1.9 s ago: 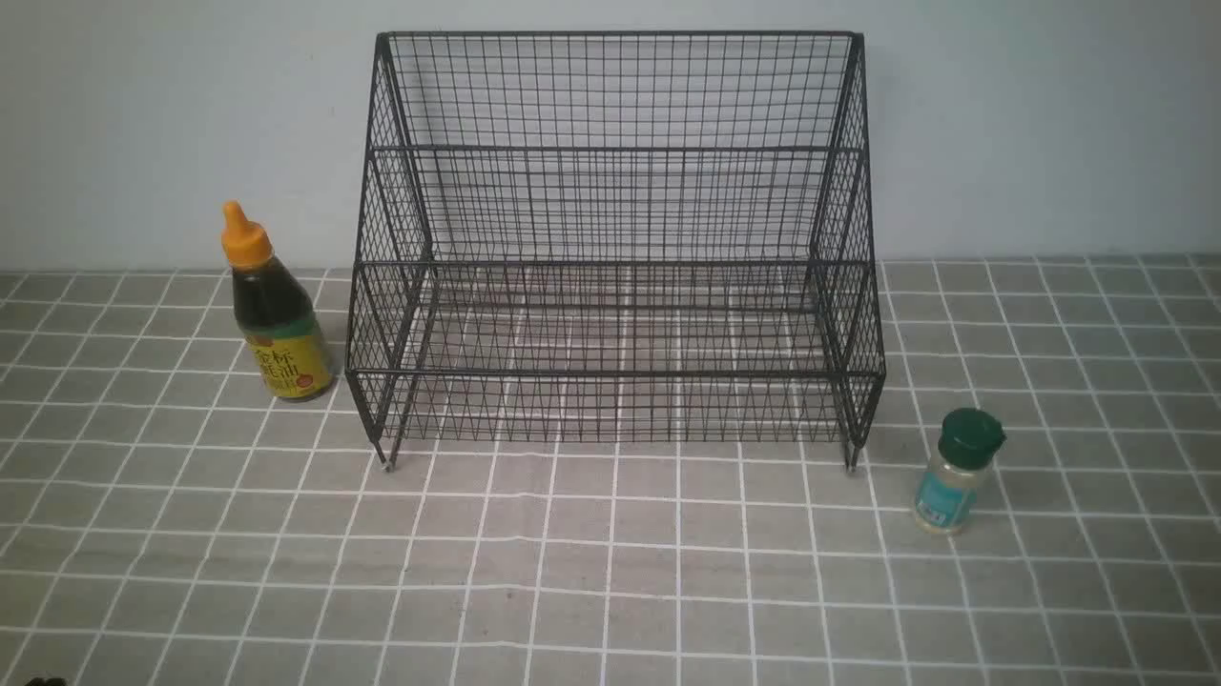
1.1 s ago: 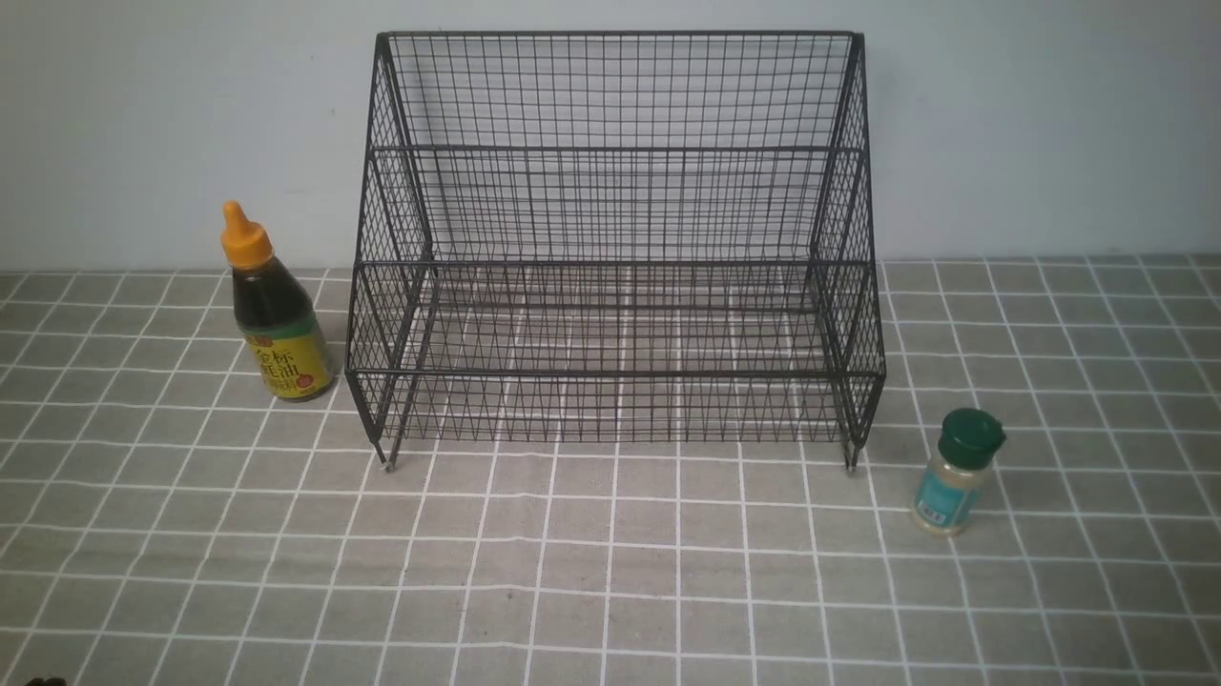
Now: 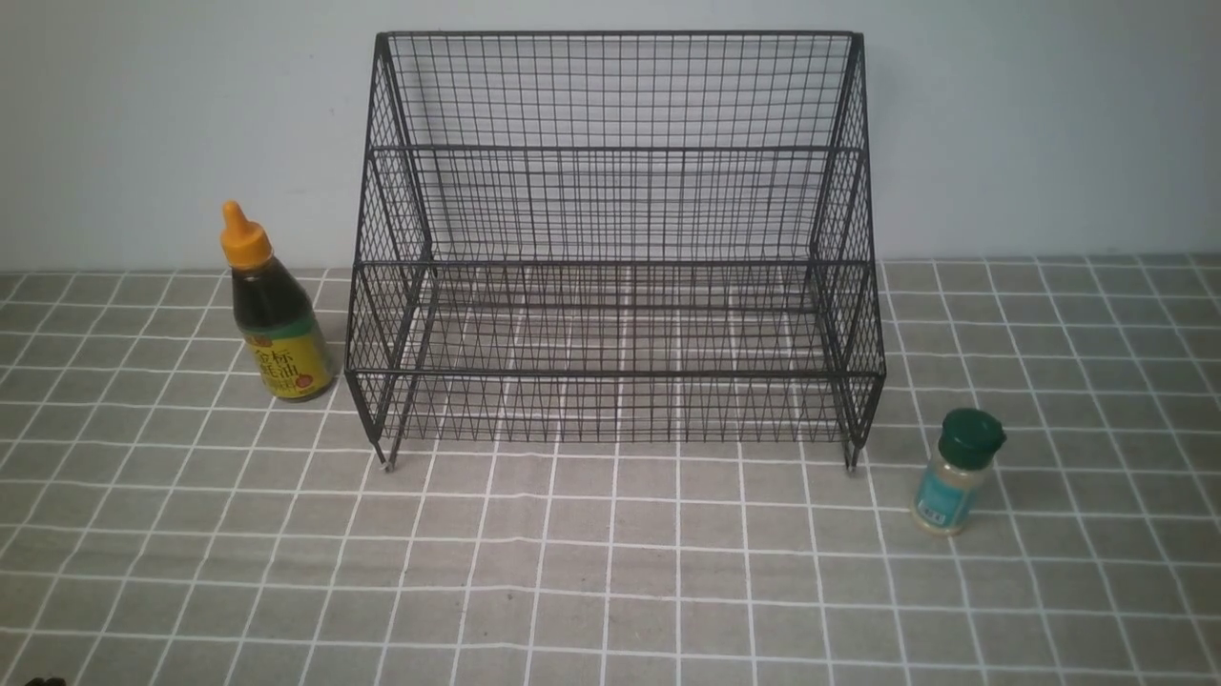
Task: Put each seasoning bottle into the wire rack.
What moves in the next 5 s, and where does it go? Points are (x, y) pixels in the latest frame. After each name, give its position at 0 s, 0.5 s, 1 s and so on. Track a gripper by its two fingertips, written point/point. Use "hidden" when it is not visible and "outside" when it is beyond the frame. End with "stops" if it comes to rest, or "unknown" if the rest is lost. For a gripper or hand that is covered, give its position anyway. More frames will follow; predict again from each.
green-capped seasoning shaker: (956, 471) (956, 471) (956, 472) (919, 446) (827, 380) (735, 314) (732, 344) (731, 356) stops
robot's right gripper: outside (1038, 417)/(1050, 415) (922, 444)/(1006, 425) (965, 427)/(1018, 414) (783, 213)/(837, 189) (713, 308)/(759, 288) (706, 358)/(764, 330) outside outside outside outside

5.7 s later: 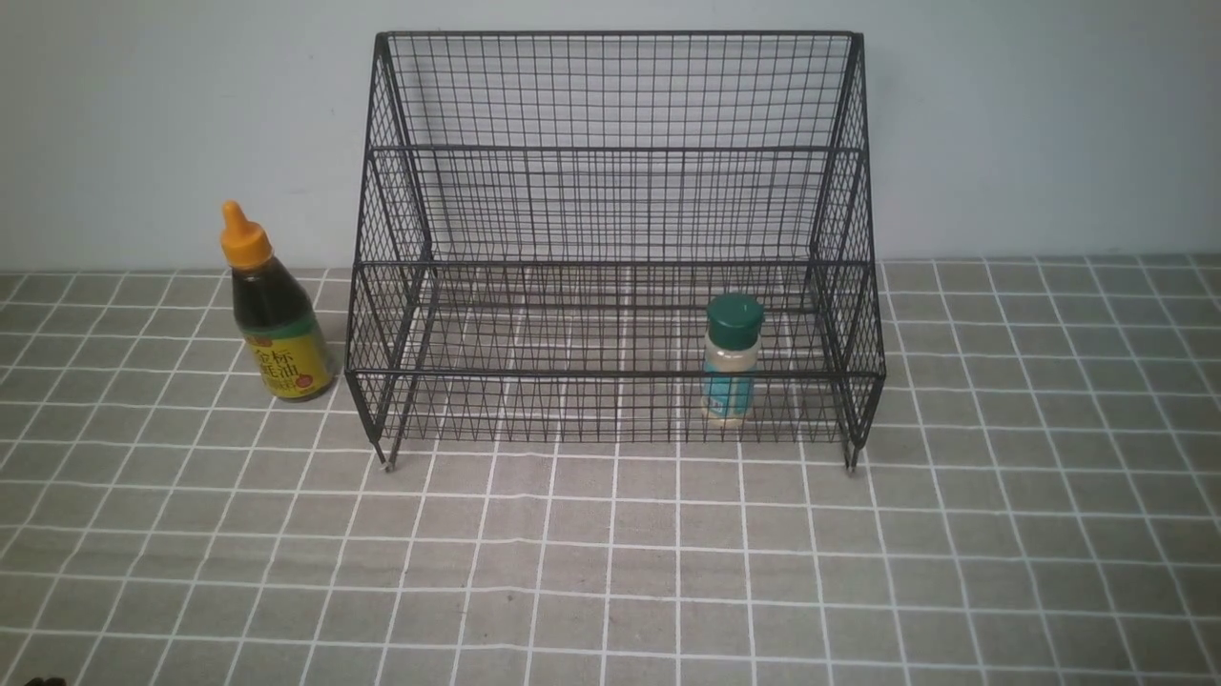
dark sauce bottle with orange cap: (275, 314) (275, 314) (275, 314) (275, 314) (275, 314) (275, 314) (275, 314) (275, 314) (255, 274) (278, 196) (409, 152)
robot's left gripper: outside outside outside outside (88, 439)/(88, 439) (216, 272)/(216, 272) (220, 185)/(255, 186) (211, 239)/(293, 247) (244, 271)/(285, 275) outside/(214, 1) (375, 38)/(425, 43)

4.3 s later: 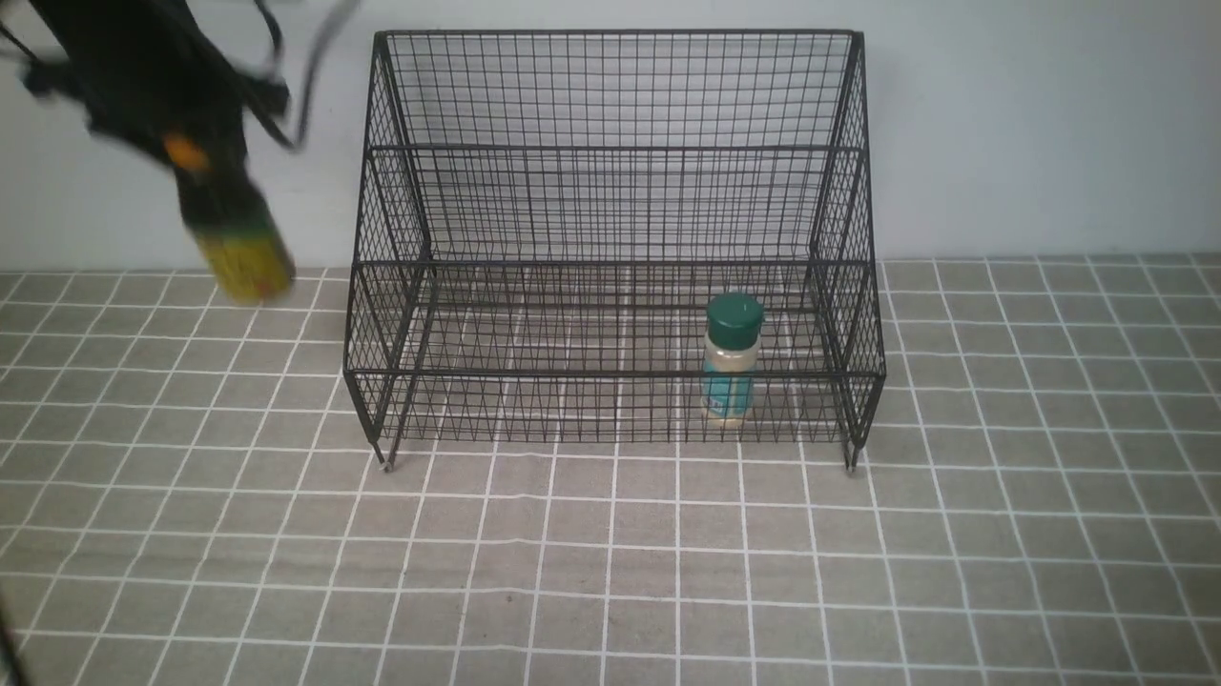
dark sauce bottle with orange cap: (225, 213) (356, 169) (437, 170) (460, 253) (469, 265) stops
robot's left gripper: (186, 143)/(235, 147) outside (410, 98)/(456, 105) (441, 198)/(481, 205) (426, 167)/(490, 174) outside outside outside outside outside outside

